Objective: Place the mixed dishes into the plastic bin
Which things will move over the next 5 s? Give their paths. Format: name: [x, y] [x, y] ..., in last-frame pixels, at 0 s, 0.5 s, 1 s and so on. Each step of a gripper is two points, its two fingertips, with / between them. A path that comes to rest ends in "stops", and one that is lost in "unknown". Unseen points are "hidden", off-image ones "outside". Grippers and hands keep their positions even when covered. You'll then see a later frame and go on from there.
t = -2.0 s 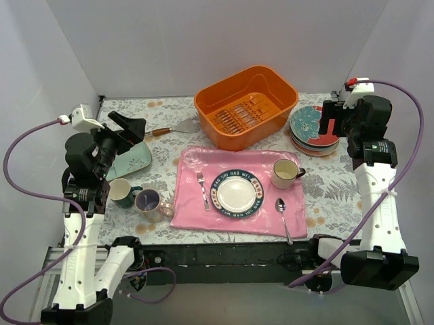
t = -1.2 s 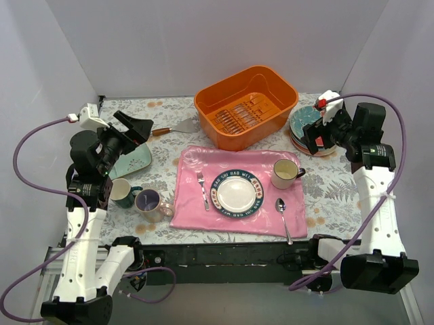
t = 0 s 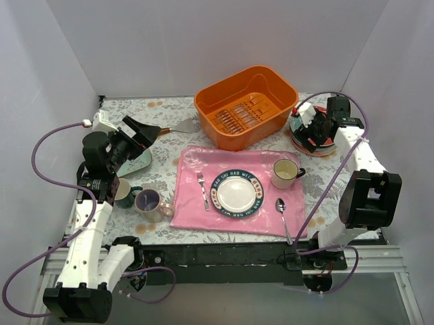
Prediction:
robot's left gripper: [144, 140]/[159, 127] [148, 139]/[162, 126] [148, 139]/[162, 126] [148, 139]/[162, 126] [148, 139]/[162, 126] [148, 140]/[162, 127] [149, 141]/[162, 128] [149, 142]/[162, 128] [149, 142]/[162, 129] [149, 142]/[162, 129] [166, 142]/[172, 127]
robot's right gripper: [303, 146]/[315, 132] [306, 145]/[313, 133] [307, 144]/[310, 138] [307, 143]/[308, 140] [308, 144]/[309, 141] [309, 149]/[310, 147] [309, 152]/[310, 150] [309, 155]/[312, 149] [311, 152]/[313, 147] [313, 143]/[313, 143] [317, 146]/[317, 146]

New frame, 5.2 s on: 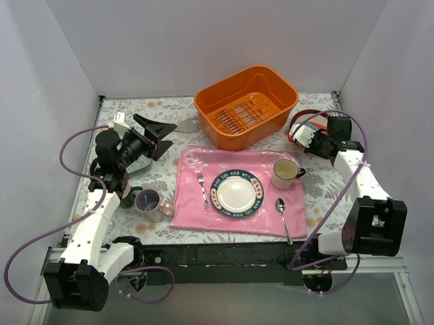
red plate with teal flower: [315, 132] [316, 135] [315, 134] [313, 134] [310, 135] [309, 136] [308, 129] [282, 125] [260, 121] [256, 120] [254, 121]
robot's left gripper: [172, 142]/[176, 125] [202, 143]/[207, 124] [238, 145]/[249, 127] [263, 145]/[276, 128] [274, 139]/[287, 122] [286, 138]/[290, 132] [289, 133]/[290, 131] [258, 126]/[259, 125] [241, 122]/[242, 121] [235, 125]/[236, 124] [235, 124]/[236, 123]
robot's right gripper: [318, 146]/[318, 146] [319, 145]/[319, 145] [318, 141]/[318, 141] [318, 140]/[318, 140] [314, 144]/[314, 144] [309, 148]/[309, 148] [307, 148]/[307, 147] [295, 137]/[309, 116] [286, 115]/[307, 110] [273, 121]/[283, 126] [270, 125]/[275, 130]

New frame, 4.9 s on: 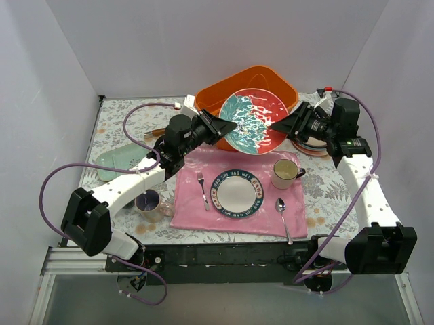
red plate with teal flower: [254, 121] [254, 118] [253, 116] [260, 97] [259, 89] [254, 95] [244, 99] [238, 104] [229, 114] [230, 118] [230, 119]
robot's left gripper: [235, 124]/[236, 123] [235, 122]/[236, 121] [223, 119]/[232, 108] [190, 115]/[202, 106] [174, 129]/[192, 119] [167, 133]/[186, 122] [163, 133]/[183, 123] [161, 135]/[181, 124] [161, 137]/[181, 126] [163, 141]/[182, 130] [163, 142]/[182, 130]
robot's right gripper: [271, 125]/[276, 130] [271, 126]/[271, 126] [270, 122]/[271, 122] [276, 104]/[277, 104] [276, 92]/[276, 93] [270, 97]/[270, 97] [260, 99]/[260, 99] [253, 102]/[254, 102] [242, 116]/[243, 116] [240, 115]/[246, 114] [243, 116]/[253, 112]

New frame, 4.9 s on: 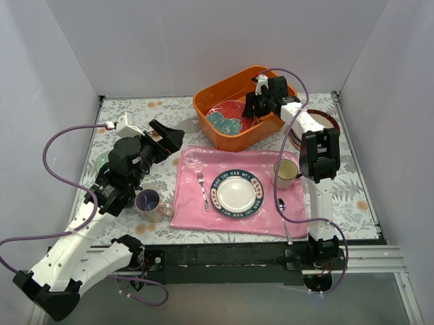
robot's right gripper: [242, 116]/[251, 113] [241, 113]/[251, 105] [252, 90]/[264, 73] [290, 105]/[308, 88] [311, 125]/[331, 114] [309, 140]/[325, 125] [307, 143]/[314, 132] [306, 148]/[311, 139] [308, 146]/[313, 139] stops

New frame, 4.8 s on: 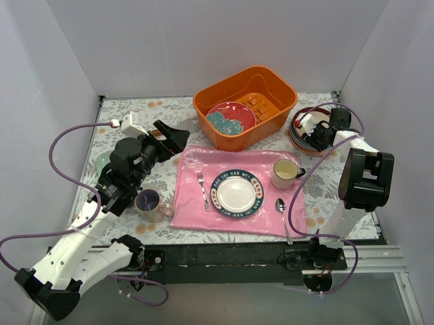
cream plate with dark red rim: [316, 127] [315, 125] [315, 125] [315, 128] [318, 129] [320, 130] [320, 125] [312, 121] [292, 122] [275, 128] [260, 129]
robot's left gripper: [169, 140]/[188, 131] [170, 141]/[189, 131] [172, 141]/[191, 132] [173, 140]/[192, 130] [178, 139]/[195, 130] [197, 140]/[210, 129] [224, 134]/[235, 118] [254, 125]/[266, 105] [260, 135]/[274, 116] [262, 133]/[265, 129] [250, 136]/[253, 133]
robot's right gripper: [311, 145]/[315, 139] [311, 145]/[316, 136] [312, 145]/[313, 142] [313, 145]/[313, 145] [316, 145]/[317, 145] [318, 146]/[319, 146] [322, 144]/[322, 143] [318, 136]/[318, 135] [298, 138]/[298, 138] [283, 147]/[283, 147] [275, 155]/[276, 142]

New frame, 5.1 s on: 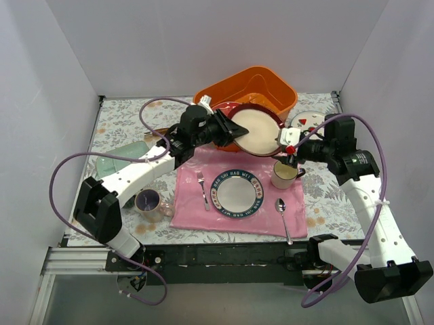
cream plate with dark red rim: [256, 129] [244, 137] [240, 137] [241, 134] [244, 129] [247, 122] [248, 106] [244, 98] [234, 101] [231, 109] [232, 113]
robot's left gripper: [244, 134]/[247, 131] [229, 141]/[231, 139] [227, 136]/[230, 135] [230, 135]/[232, 134] [230, 133]/[232, 131] [205, 120]/[216, 113] [176, 122]/[195, 116] [169, 121]/[190, 114] [172, 111]/[191, 100] [169, 111]/[185, 97] [161, 117]/[176, 101]
robot's right gripper: [271, 155]/[275, 139] [265, 135]/[277, 122] [263, 136]/[272, 141] [260, 137]/[263, 141] [261, 135]/[261, 136] [268, 126]/[268, 127] [268, 109]/[269, 110] [264, 91]/[265, 91] [250, 99]/[252, 99] [247, 107]/[249, 107] [247, 110]/[250, 111]

